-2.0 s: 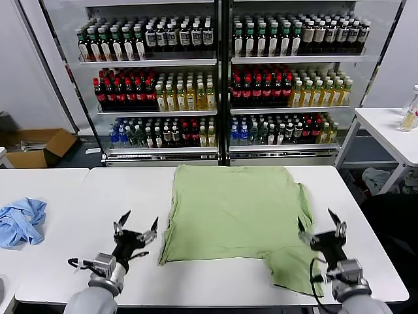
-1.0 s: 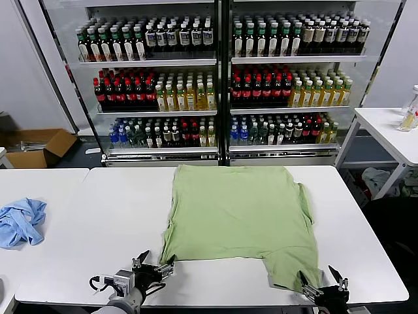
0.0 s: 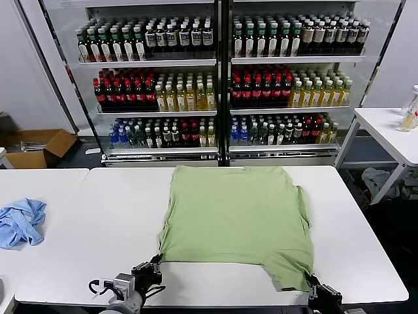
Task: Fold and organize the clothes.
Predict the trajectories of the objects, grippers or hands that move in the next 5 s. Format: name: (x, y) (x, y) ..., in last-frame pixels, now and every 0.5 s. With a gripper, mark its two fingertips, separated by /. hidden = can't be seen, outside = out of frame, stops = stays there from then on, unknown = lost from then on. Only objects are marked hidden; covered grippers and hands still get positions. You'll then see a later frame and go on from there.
green polo shirt: (238, 219) (227, 228) (224, 225) (221, 220) (221, 218) (221, 217) (221, 217) (221, 217) (221, 217) (220, 223) (212, 238)
robot's left gripper: (157, 256)/(159, 257) (138, 266)/(139, 267) (130, 265)/(132, 266) (141, 237)/(143, 237) (150, 219)/(151, 219) (148, 218)/(153, 219) (131, 223)/(150, 222) (133, 241)/(153, 241) (143, 246)/(149, 246) (141, 253)/(142, 253) (123, 269)/(125, 269)
robot's right gripper: (305, 273)/(303, 273) (301, 283)/(299, 284) (296, 256)/(294, 257) (289, 227)/(287, 227) (284, 219)/(282, 219) (288, 221)/(277, 223) (300, 230)/(275, 234) (298, 244)/(276, 246) (288, 247)/(282, 247) (291, 251)/(288, 251) (289, 266)/(286, 266)

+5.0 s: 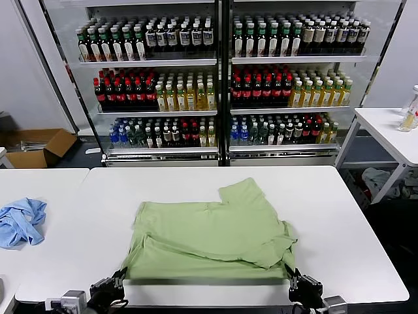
green polo shirt: (212, 238) (212, 241) (212, 244) (212, 245) (212, 245) (212, 245) (212, 245) (212, 245) (212, 245) (211, 247) (210, 254)
robot's left gripper: (123, 269)/(125, 269) (111, 263)/(123, 263) (107, 233)/(133, 233) (119, 210)/(143, 211) (125, 206)/(146, 208) (126, 206)/(146, 207) (131, 207)/(144, 208) (139, 210)/(141, 210) (135, 203)/(136, 203) (131, 208)/(132, 208) (132, 221)/(133, 221)
robot's right gripper: (289, 266)/(286, 266) (298, 254)/(281, 257) (296, 213)/(270, 218) (272, 179)/(250, 182) (266, 175)/(245, 177) (260, 177)/(240, 178) (254, 181)/(238, 181) (247, 183)/(244, 183) (248, 176)/(247, 176) (258, 186)/(257, 186) (271, 205)/(269, 205)

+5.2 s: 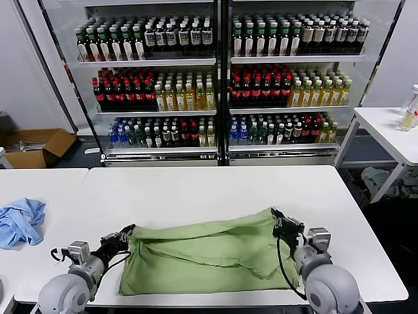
green polo shirt: (210, 256) (208, 260) (208, 260) (208, 260) (208, 260) (208, 260) (206, 259) (188, 257) (152, 253) (150, 250) (161, 249)
robot's left gripper: (133, 224)/(134, 224) (131, 231)/(133, 232) (126, 236)/(133, 237) (116, 239)/(139, 238) (120, 248)/(146, 242) (124, 252)/(145, 246) (136, 249)/(142, 248) (111, 237)/(113, 237) (56, 217)/(58, 217) (134, 223)/(136, 223) (170, 219)/(171, 219)
robot's right gripper: (275, 212)/(273, 212) (279, 229)/(277, 229) (287, 237)/(279, 237) (297, 237)/(273, 239) (297, 239)/(269, 242) (295, 241)/(267, 244) (296, 241)/(268, 244) (297, 236)/(269, 239) (301, 228)/(272, 232) (302, 228)/(273, 231) (304, 228)/(276, 231)

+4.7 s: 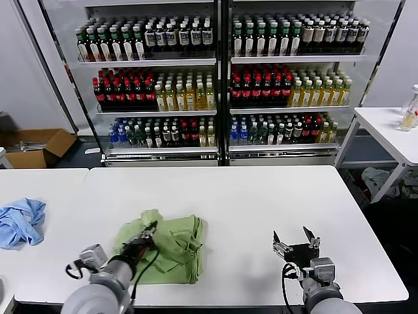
green polo shirt: (159, 250) (162, 249) (163, 251) (163, 251) (162, 250) (161, 250) (133, 244) (111, 238) (160, 239) (186, 237) (194, 240)
robot's left gripper: (155, 223)/(156, 222) (176, 218)/(179, 216) (167, 211)/(182, 205) (116, 235)/(142, 229) (113, 245)/(136, 242) (127, 244)/(133, 243) (103, 224)/(105, 223) (92, 202)/(94, 201) (189, 216)/(191, 216) (205, 205)/(211, 204) (154, 197)/(177, 198)
robot's right gripper: (303, 228)/(275, 231) (305, 227)/(277, 230) (301, 221)/(272, 224) (302, 219)/(273, 222) (303, 219)/(274, 222) (303, 218)/(275, 221) (305, 215)/(276, 218) (309, 215)/(280, 219) (313, 215)/(284, 218) (312, 211)/(283, 215) (284, 217)/(258, 220)

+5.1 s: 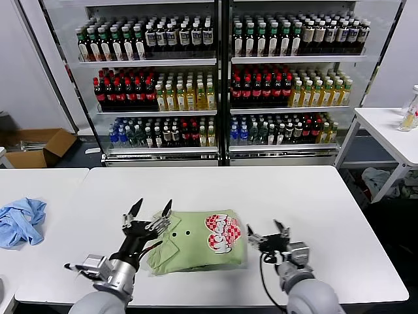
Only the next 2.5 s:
green polo shirt: (195, 241) (195, 241) (196, 241) (222, 236) (232, 235) (236, 235)
robot's left gripper: (144, 199)/(170, 200) (124, 204)/(153, 205) (120, 204)/(150, 206) (122, 200)/(153, 206) (134, 198)/(164, 208) (140, 193)/(168, 204)
robot's right gripper: (273, 221)/(247, 225) (244, 234)/(224, 237) (233, 236)/(227, 237) (256, 225)/(254, 226) (279, 220)/(271, 222) (302, 207)/(278, 212)

